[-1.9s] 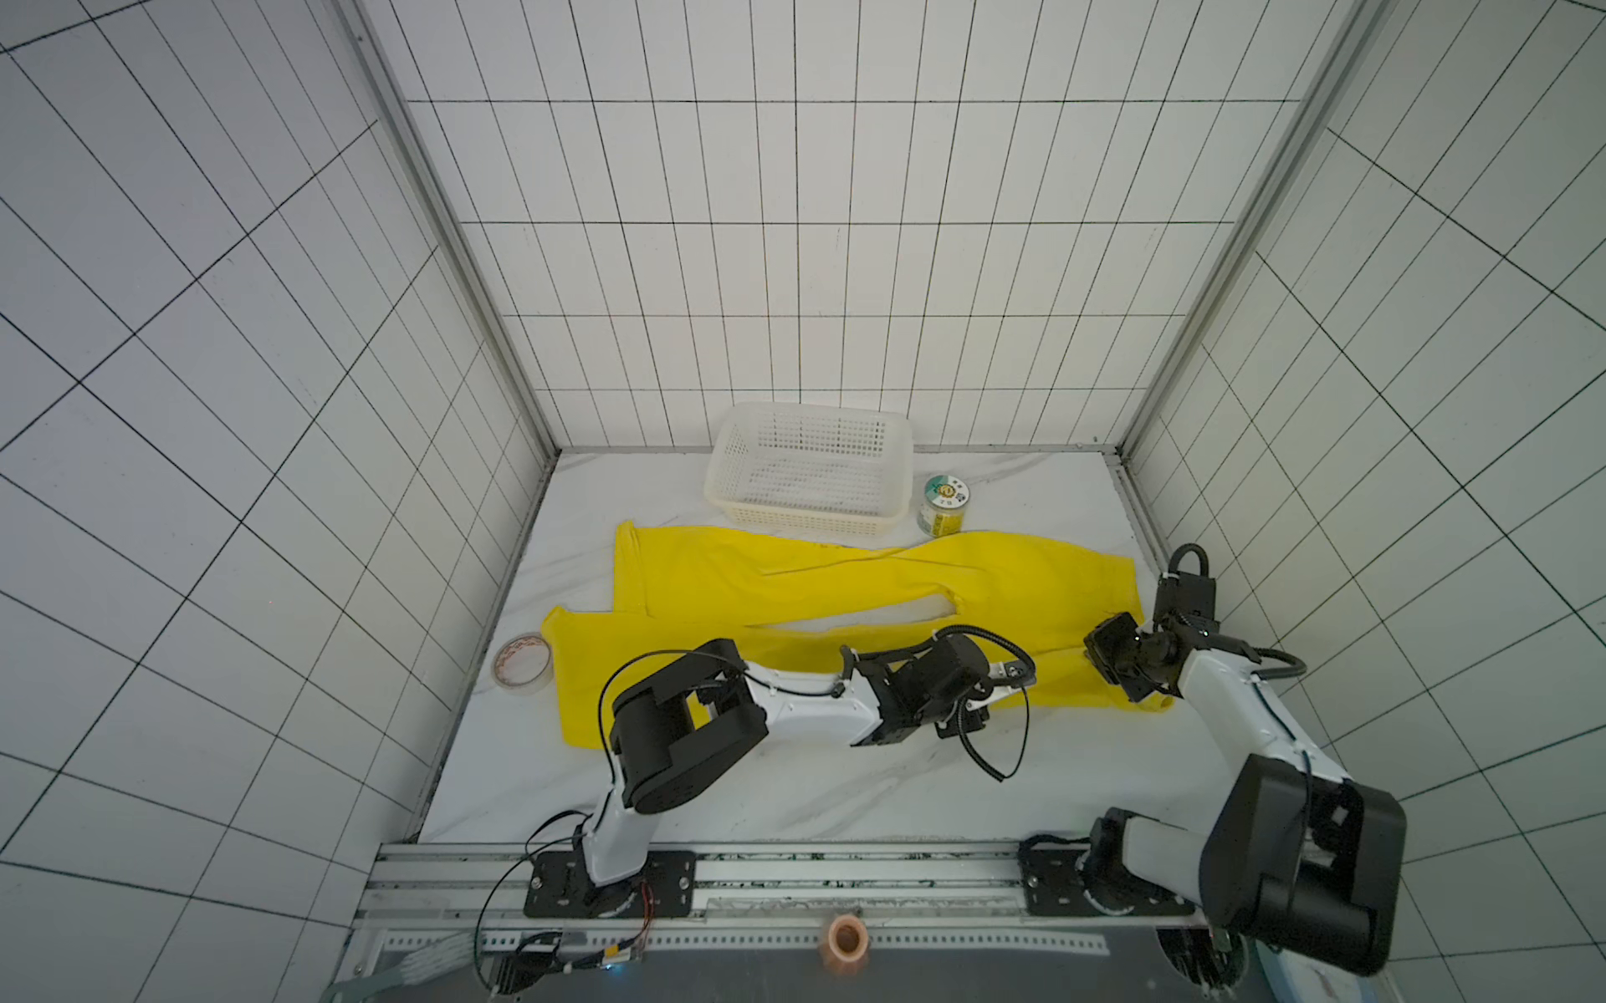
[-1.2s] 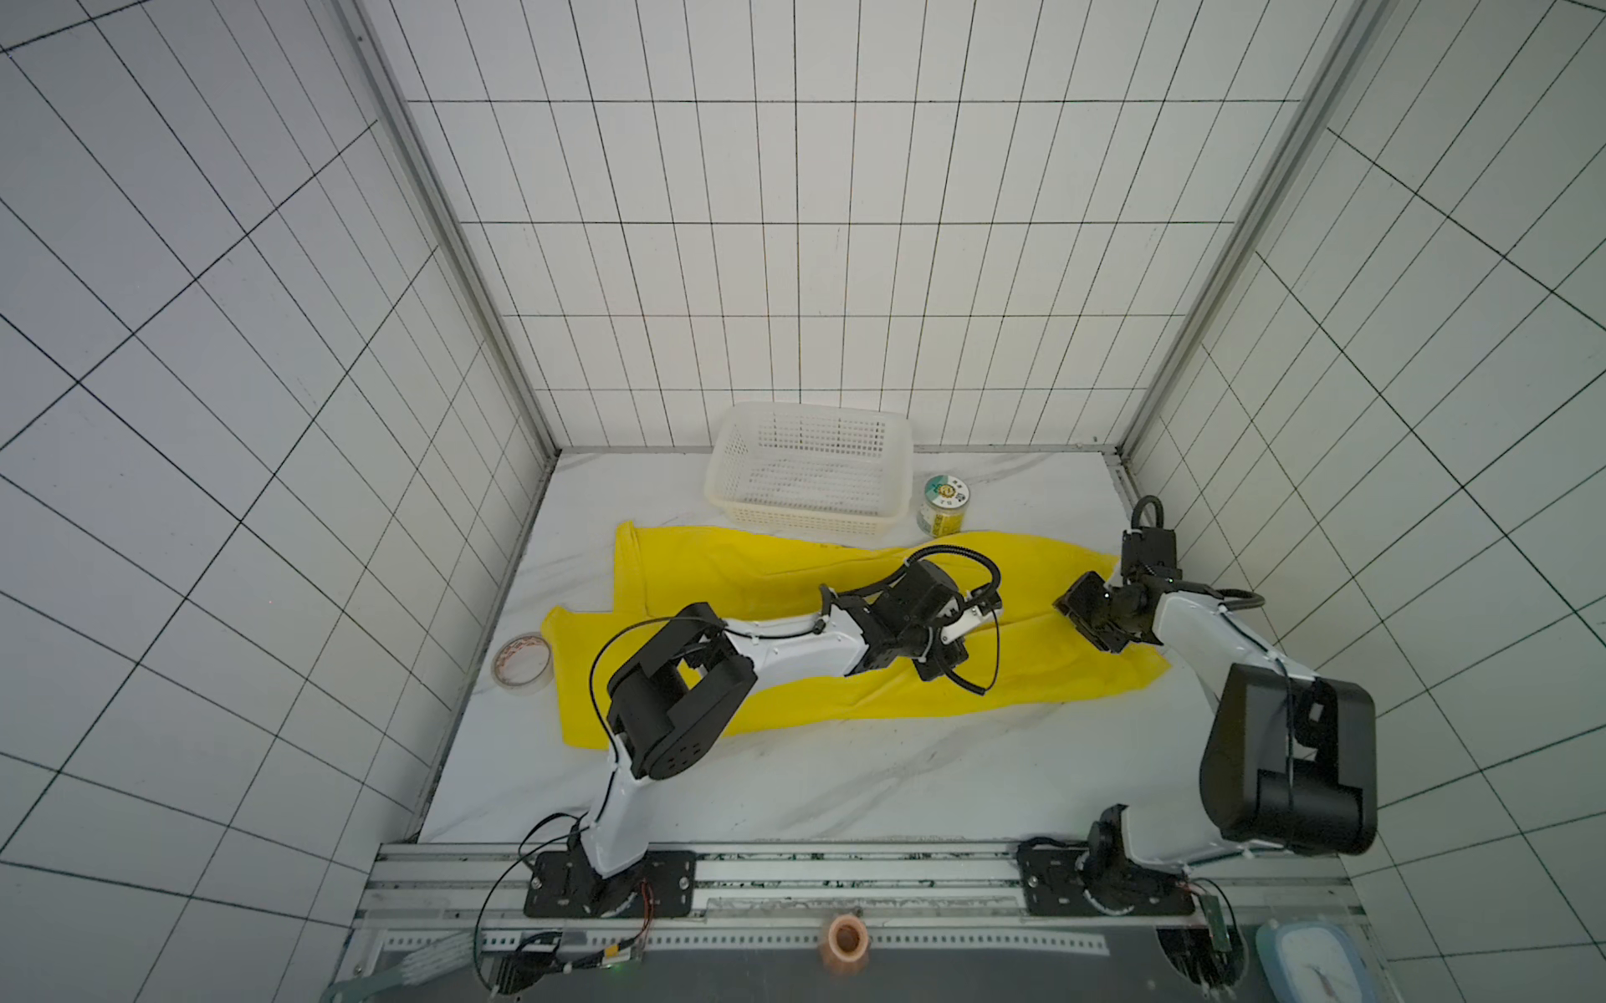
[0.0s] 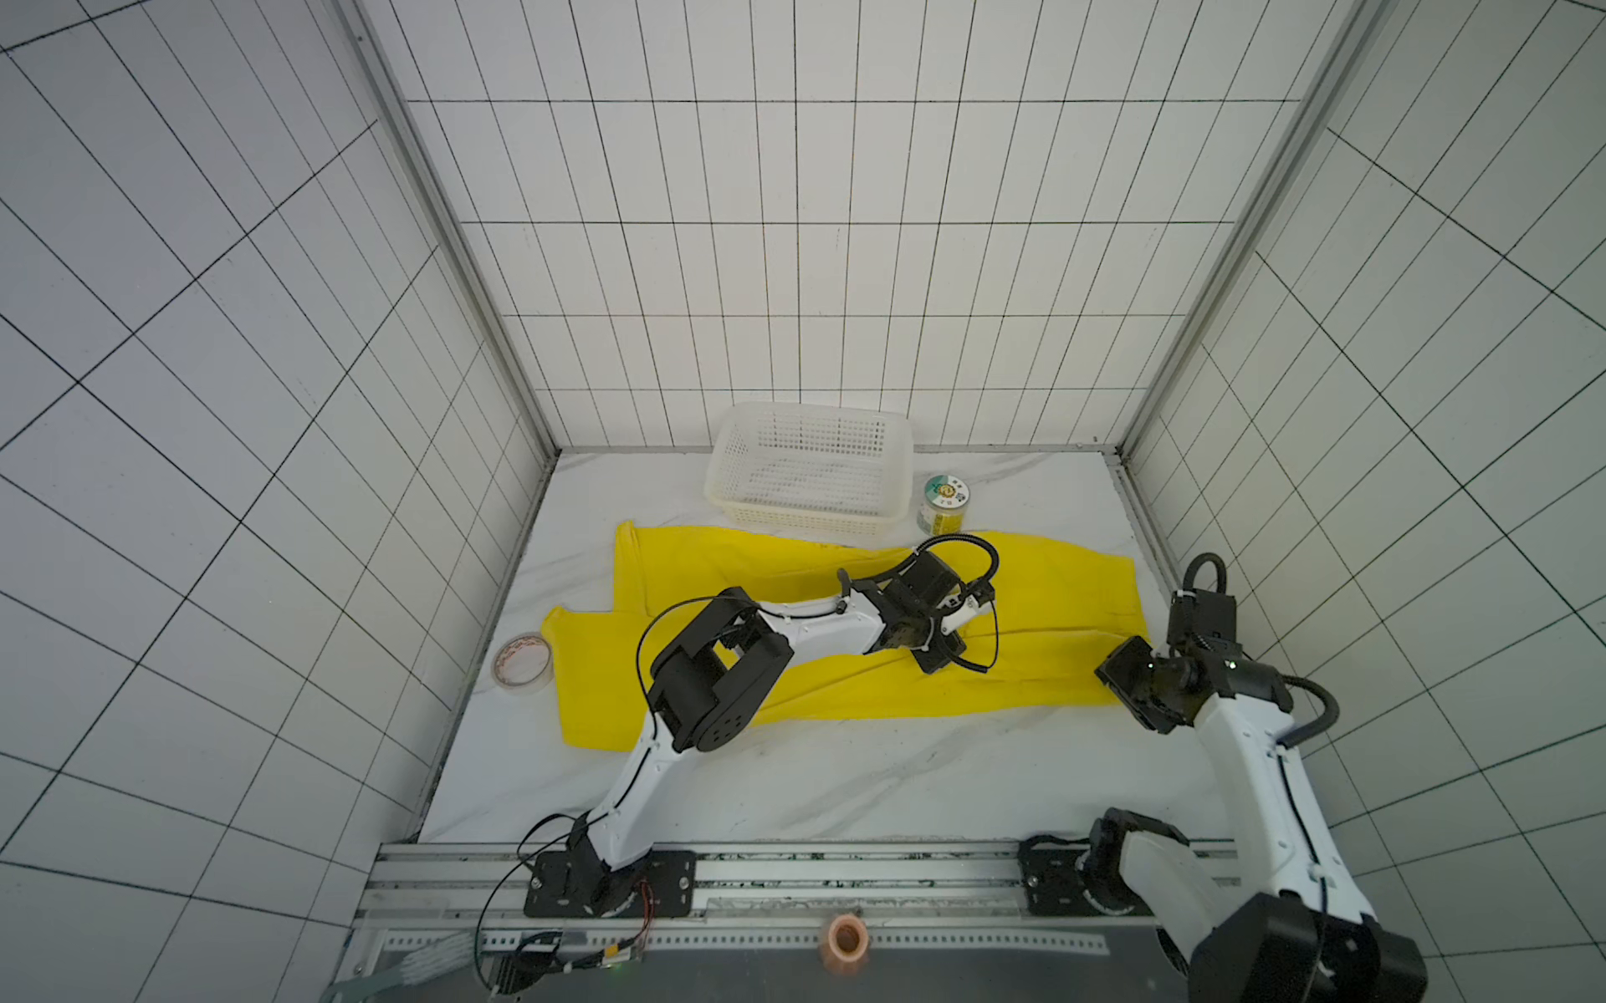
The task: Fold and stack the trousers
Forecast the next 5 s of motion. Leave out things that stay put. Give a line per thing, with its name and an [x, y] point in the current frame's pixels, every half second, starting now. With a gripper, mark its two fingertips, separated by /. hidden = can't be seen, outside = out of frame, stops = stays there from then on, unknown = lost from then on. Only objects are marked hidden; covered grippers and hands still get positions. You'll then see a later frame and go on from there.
yellow trousers: [841, 629] [841, 629] [841, 629] [840, 629] [839, 629] [838, 629] [838, 629] [845, 633] [853, 637] [863, 643] [872, 649]
robot's left gripper: [956, 644]/[956, 645] [956, 646]/[956, 646] [958, 649]/[958, 650] [958, 629]/[958, 629] [958, 634]/[959, 635] [965, 650]/[965, 650] [964, 652]/[964, 653] [962, 652]/[962, 653] [953, 633]/[956, 637] [921, 632]/[926, 636] [918, 629]/[923, 634]
robot's right gripper: [1101, 669]/[1126, 696] [1114, 667]/[1137, 696] [1118, 654]/[1135, 680] [1094, 633]/[1111, 661] [1061, 627]/[1077, 653] [1044, 645]/[1059, 670] [1040, 637]/[1051, 658] [1055, 649]/[1056, 651] [1058, 677]/[1061, 681] [1069, 720]/[1071, 724] [1082, 768]/[1083, 772]

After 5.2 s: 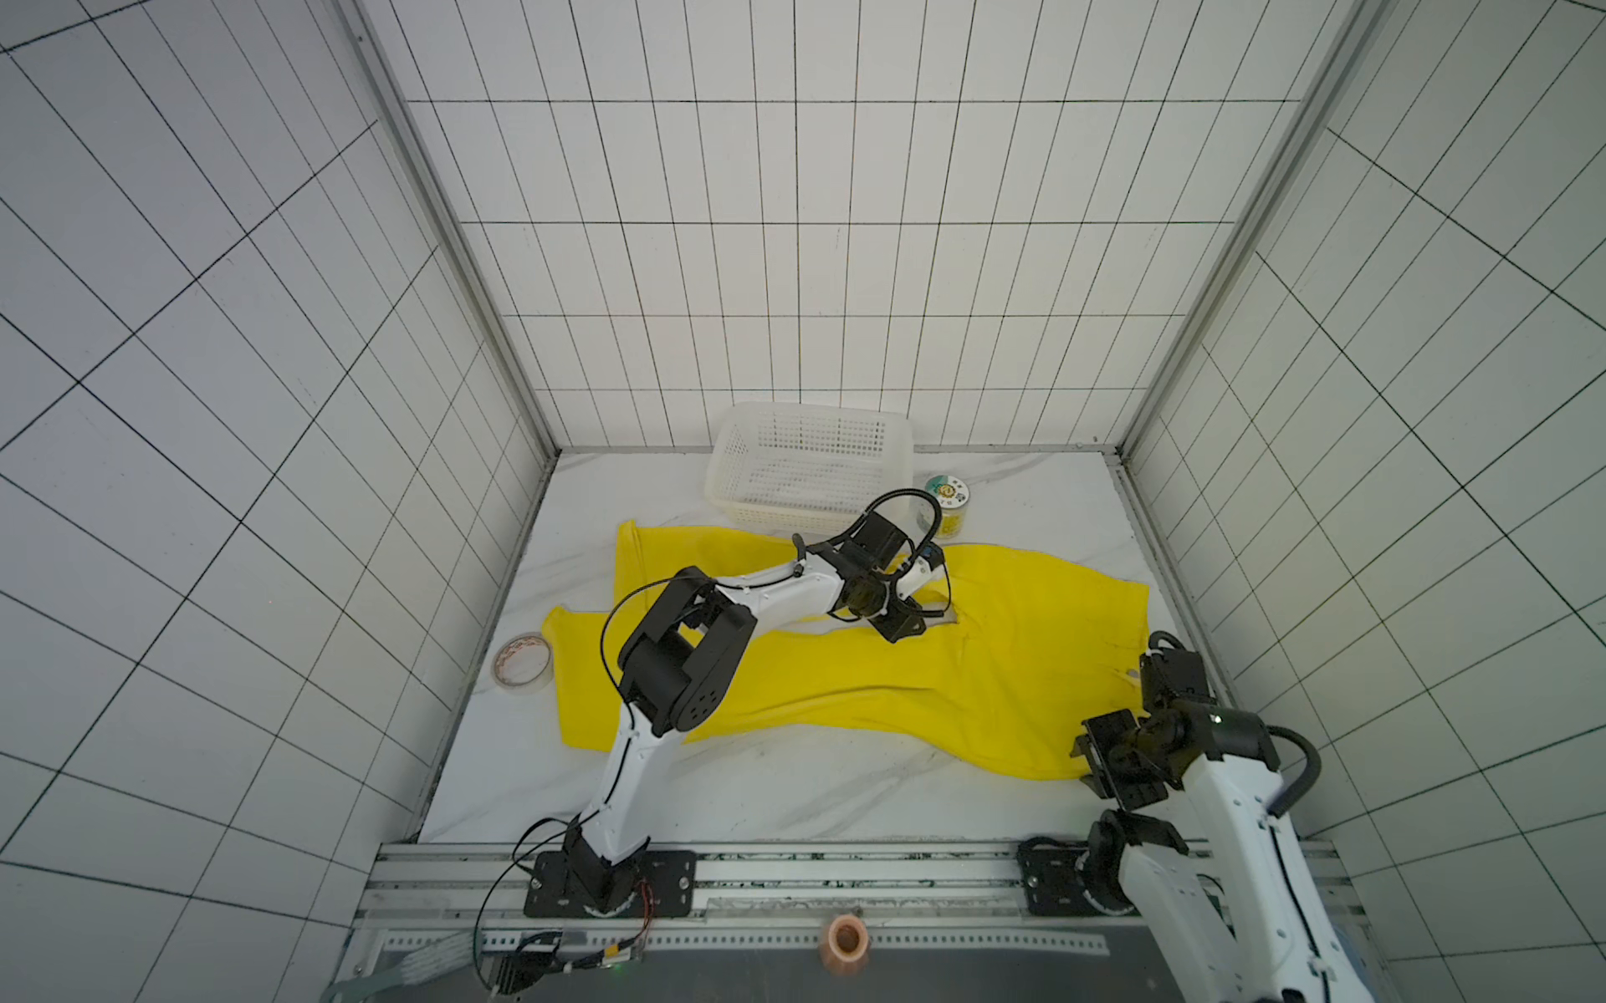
robot's left gripper: [919, 625]/[925, 631] [865, 659]/[881, 673] [710, 715]/[740, 709] [665, 743]/[693, 724] [668, 740]/[692, 719] [675, 728]/[676, 728] [662, 700]/[663, 700] [660, 726]/[670, 719] [653, 722]/[662, 715] [649, 668]/[676, 653] [704, 610]/[732, 600]
robot's right gripper: [1075, 759]/[1084, 782] [1079, 677]/[1100, 705] [961, 658]/[987, 660] [890, 732]/[915, 713] [900, 752]/[926, 734] [915, 742]/[917, 741] [910, 767]/[933, 747] [922, 750]/[924, 748] [935, 786]/[937, 785] [927, 718]/[964, 704] [1013, 600]/[1045, 615]

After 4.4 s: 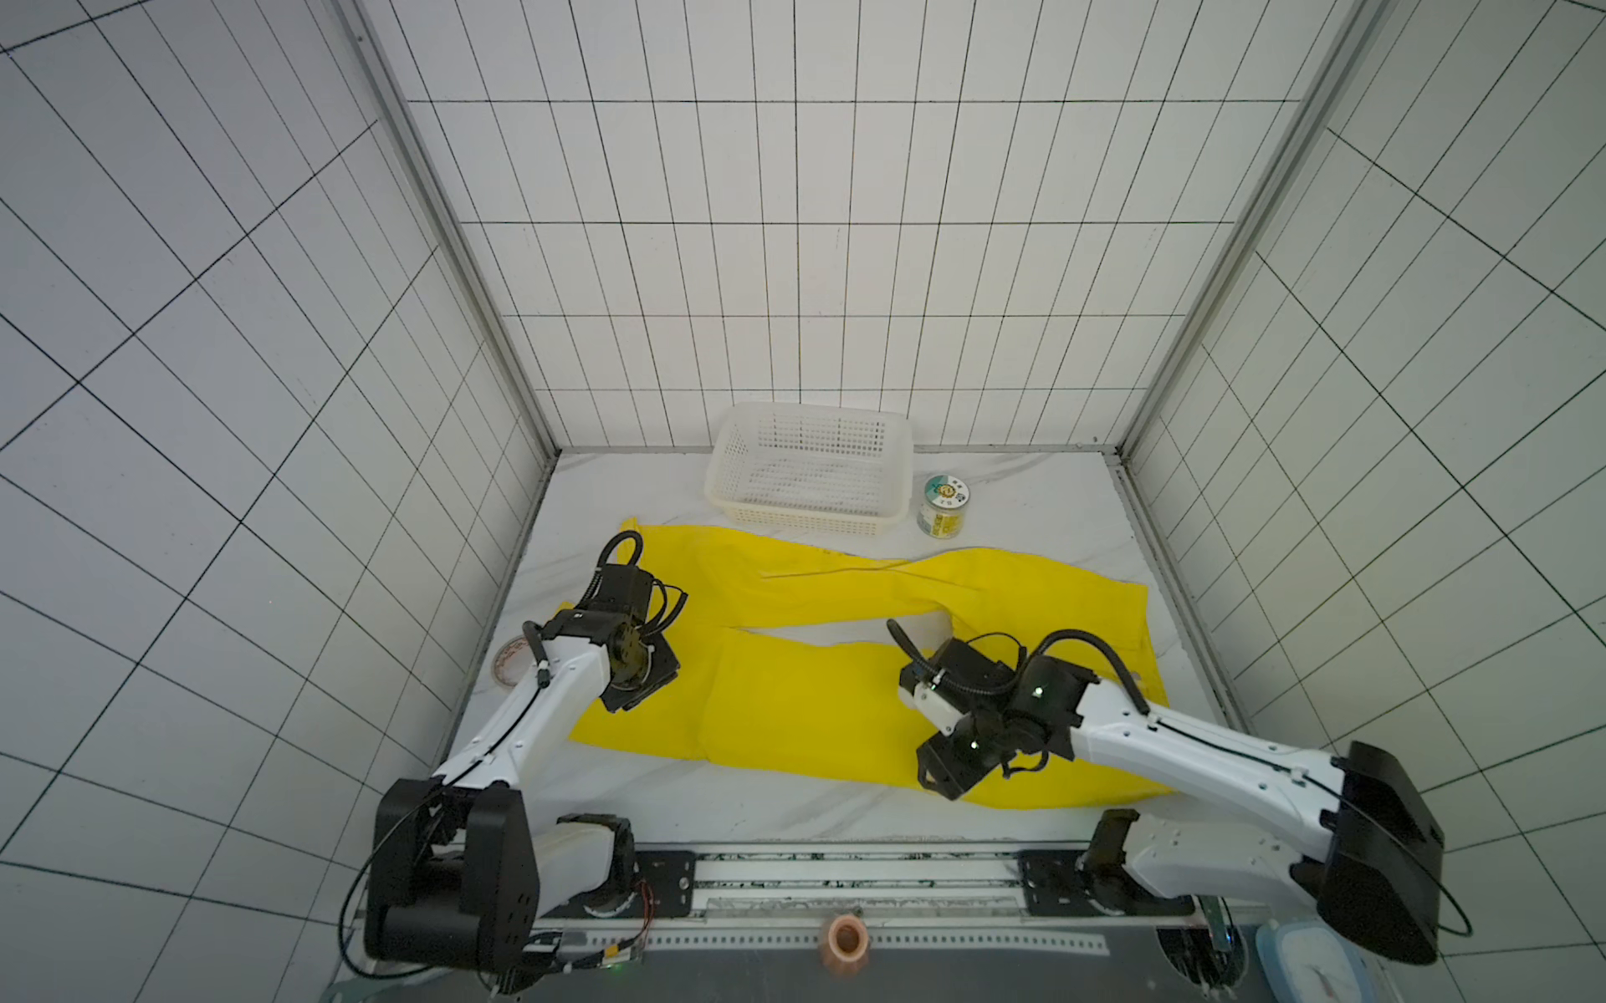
robot's left gripper: [644, 690]/[665, 676] [697, 616]/[726, 606] [700, 586]/[726, 578] [668, 589]/[695, 580] [654, 593]/[682, 585] [634, 535]/[663, 523] [644, 545]/[667, 528] [643, 535]/[665, 520] [644, 539]/[651, 536] [650, 537]/[650, 537] [646, 515]/[647, 515]
robot's right gripper: [923, 779]/[951, 757] [1006, 607]/[1041, 622] [1004, 615]/[1033, 631] [1013, 614]/[1043, 631] [1021, 615]/[1052, 632] [1041, 612]/[1080, 631] [1077, 560]/[1118, 583] [1092, 563]/[1133, 588] [1100, 558]/[1142, 583] [1094, 561]/[1133, 586] [1111, 571]/[1115, 573]

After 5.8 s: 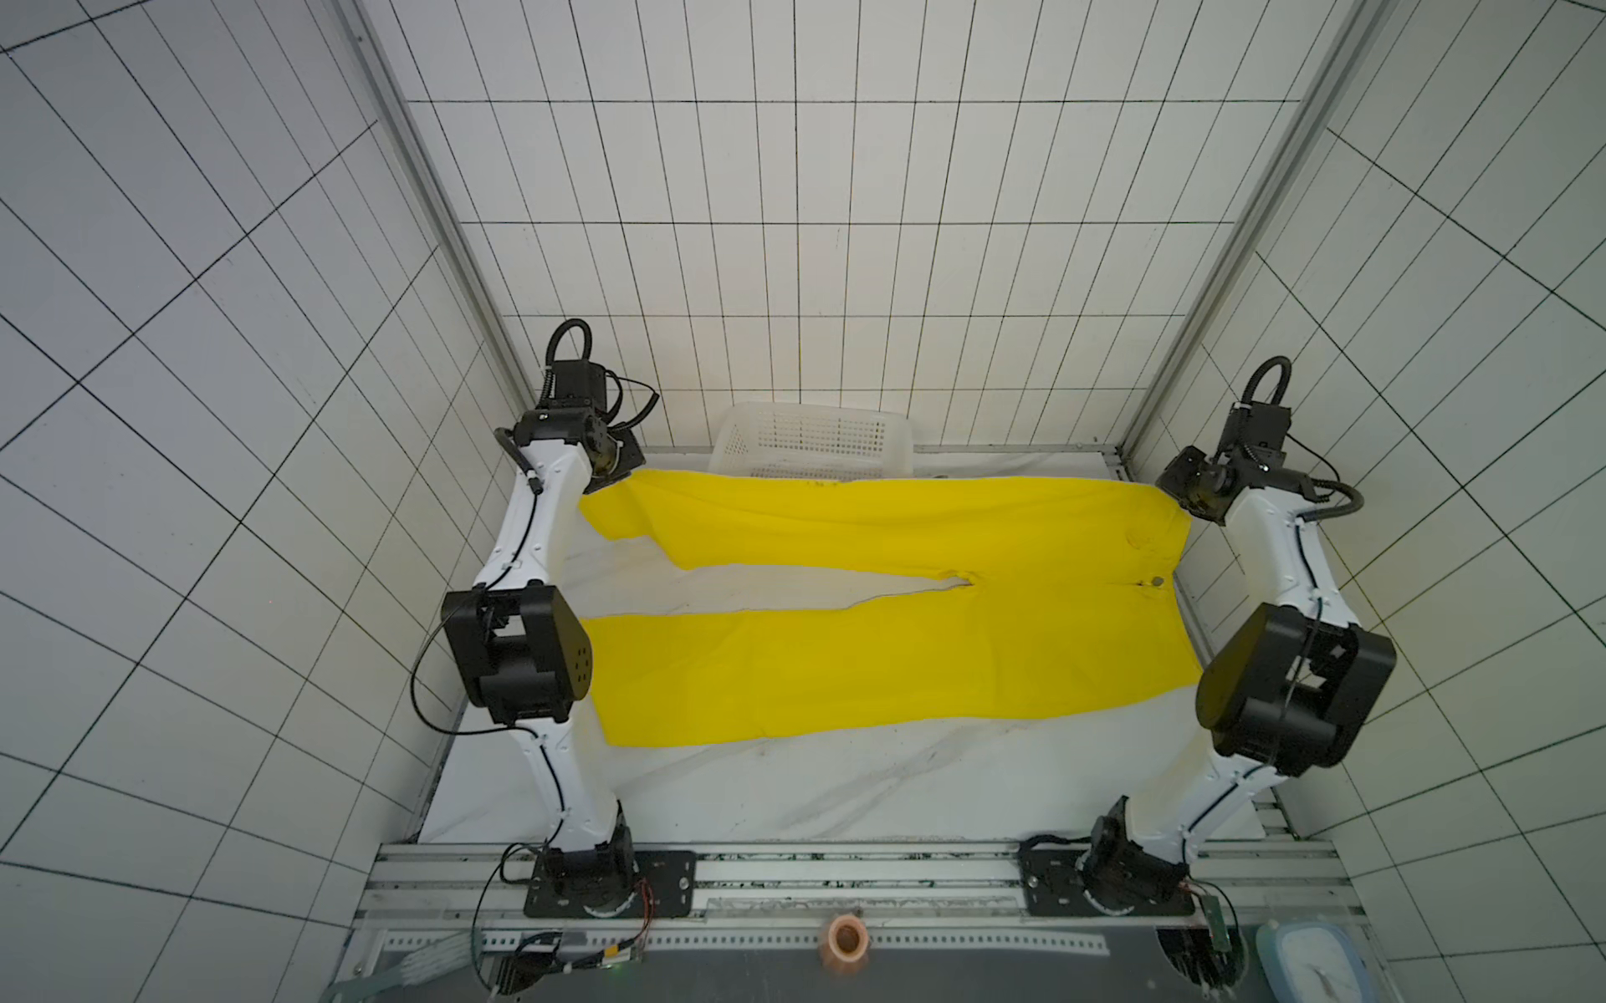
yellow trousers: [893, 604] [896, 629] [898, 654] [898, 682] stops
robot's left gripper: [618, 467]/[619, 467] [605, 499]/[606, 499] [596, 592]/[596, 591] [589, 687]/[590, 687] [585, 669]/[585, 668] [587, 690]/[589, 688] [564, 695]/[586, 670] [635, 645]/[673, 622] [699, 688]/[721, 680] [688, 729]/[709, 721] [620, 718]/[654, 692]
robot's right gripper: [1188, 484]/[1190, 486] [1186, 507]/[1188, 509] [1225, 593]/[1227, 596] [1215, 696]/[1217, 699] [1215, 698]/[1217, 701] [1215, 699]/[1226, 722] [1137, 649]/[1156, 675] [980, 660]/[1001, 668] [930, 721]/[945, 720] [919, 768]/[936, 763] [879, 734]/[900, 710]

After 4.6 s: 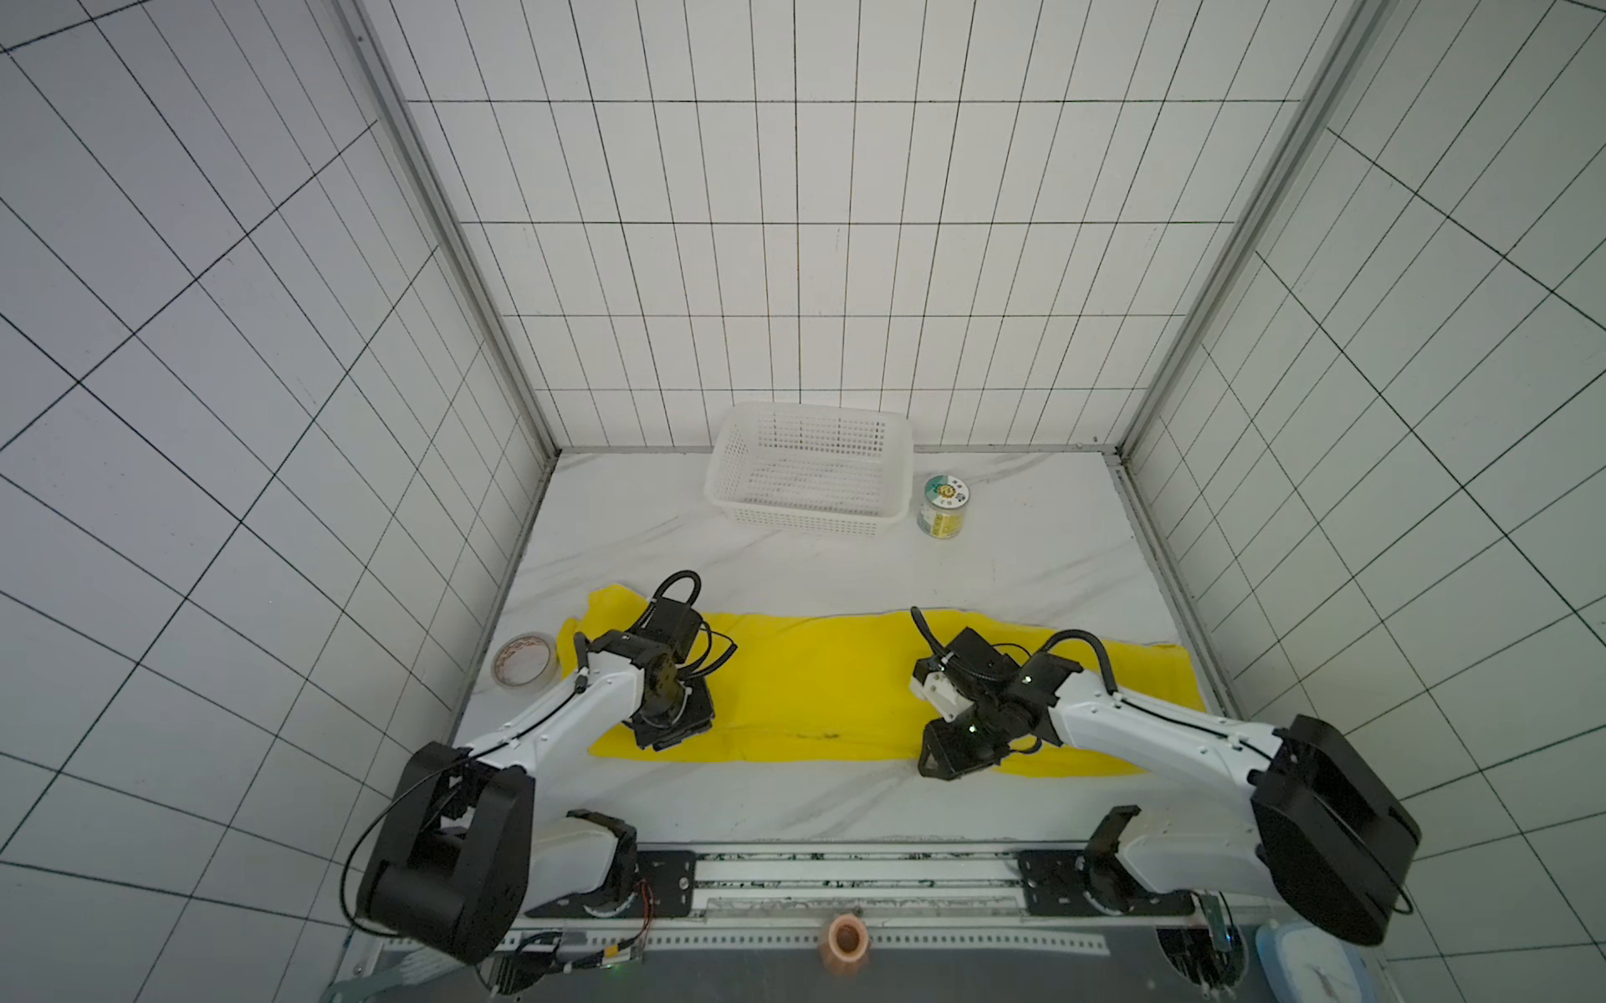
robot's left gripper: [682, 737]/[705, 727] [613, 719]/[647, 690] [613, 717]/[637, 694] [620, 697]/[620, 697] [591, 721]/[610, 701] [604, 721]/[618, 705] [610, 711]/[610, 710] [602, 694]/[603, 693] [593, 706]/[594, 705] [585, 683]/[585, 682] [584, 678]/[584, 677]
robot's right gripper: [920, 772]/[937, 766] [863, 735]/[882, 705] [843, 743]/[851, 716] [837, 722]/[838, 715] [833, 724]/[835, 717] [830, 725]/[831, 719] [828, 734]/[832, 718] [812, 731]/[817, 709] [807, 736]/[813, 709] [798, 742]/[802, 715] [798, 728]/[799, 725]

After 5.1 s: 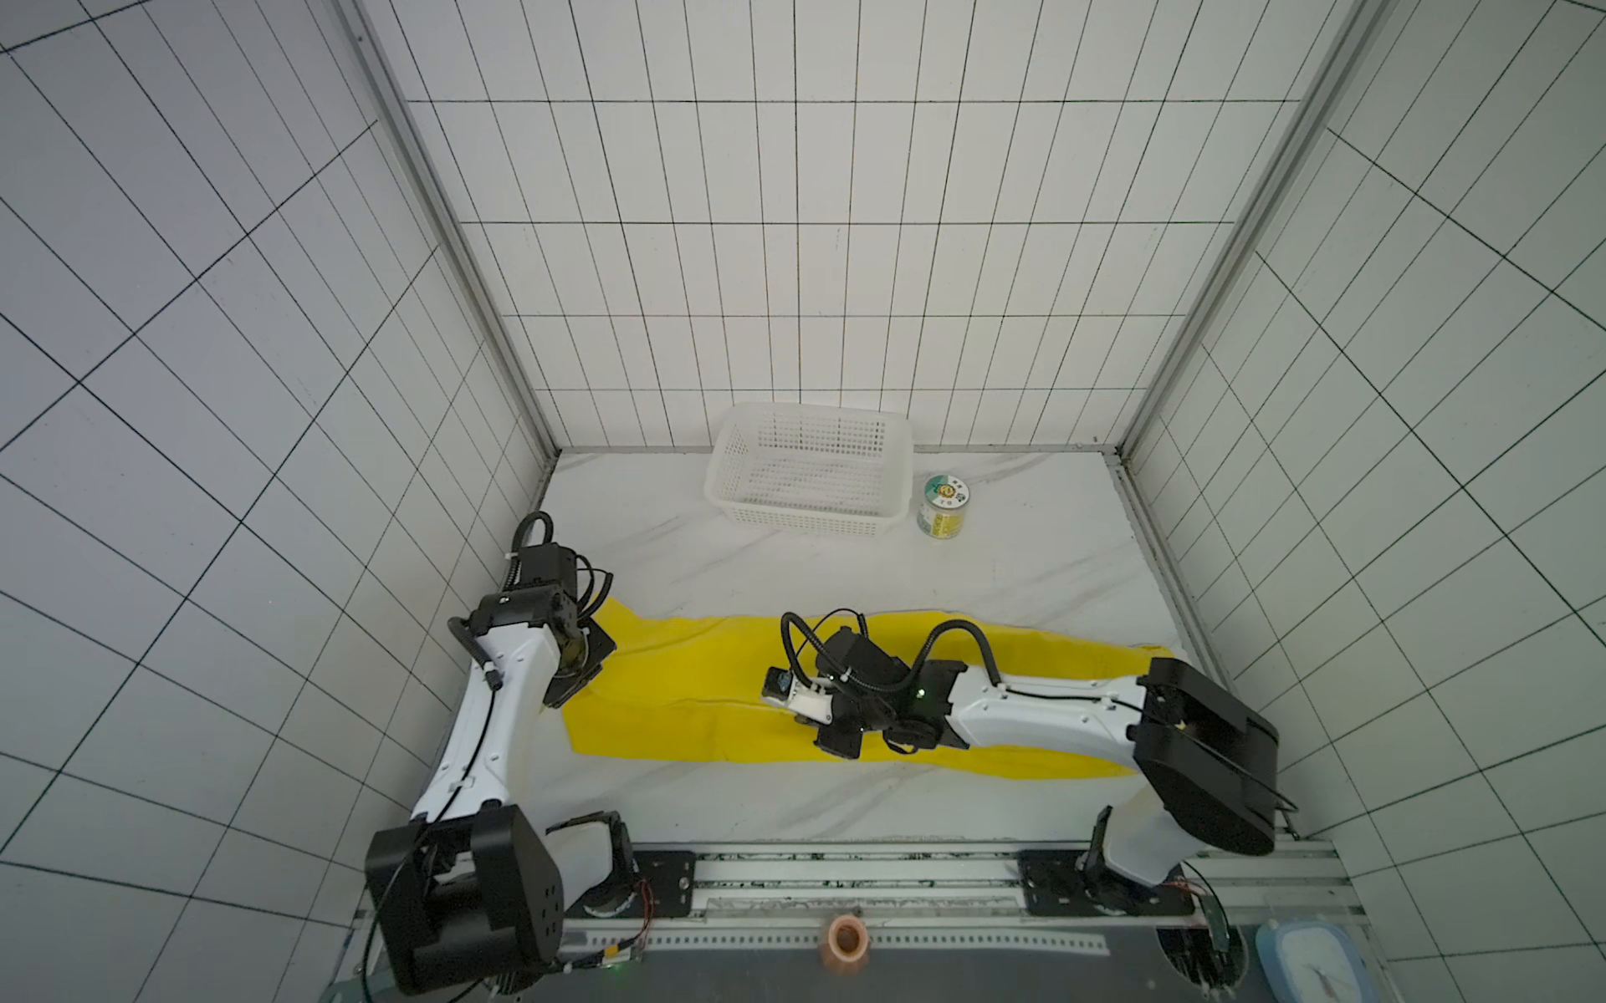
yellow trousers: [871, 695] [868, 700] [868, 700] [869, 700] [887, 694] [927, 680] [938, 680] stops
robot's left gripper: [582, 676]/[582, 676] [574, 709]/[575, 708] [563, 711]/[580, 694] [593, 672]/[616, 653] [652, 683]/[673, 670] [606, 647]/[632, 634] [659, 632]/[674, 628] [740, 630]/[747, 629] [741, 620]/[767, 618] [631, 662]/[658, 652] [649, 656]/[649, 655]
robot's right gripper: [797, 720]/[798, 718] [795, 746]/[796, 738] [801, 736]/[806, 714] [868, 665]/[884, 659] [931, 660]/[949, 660] [1003, 646]/[1022, 652] [996, 651]/[1019, 657] [995, 649]/[1018, 654] [995, 648]/[1018, 653] [990, 646]/[1013, 650] [984, 642]/[1007, 646]

